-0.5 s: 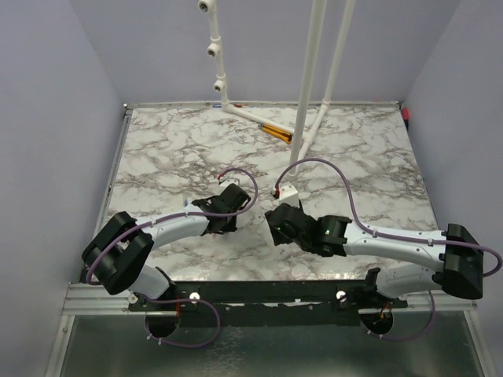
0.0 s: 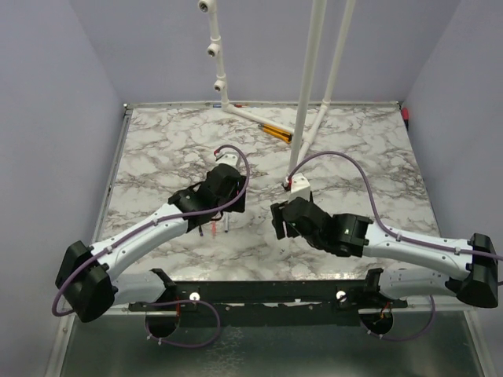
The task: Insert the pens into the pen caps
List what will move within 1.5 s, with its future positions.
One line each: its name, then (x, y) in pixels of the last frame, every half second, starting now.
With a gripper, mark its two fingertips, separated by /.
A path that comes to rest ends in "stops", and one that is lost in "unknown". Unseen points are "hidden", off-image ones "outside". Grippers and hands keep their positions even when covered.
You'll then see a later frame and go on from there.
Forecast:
robot's left gripper: (226, 197)/(244, 200) (214, 182)/(235, 188) (195, 180)/(219, 185) (198, 178)/(222, 184)
robot's right gripper: (274, 219)/(294, 212) (308, 185)/(329, 185) (321, 184)/(343, 183) (319, 185)/(339, 182)

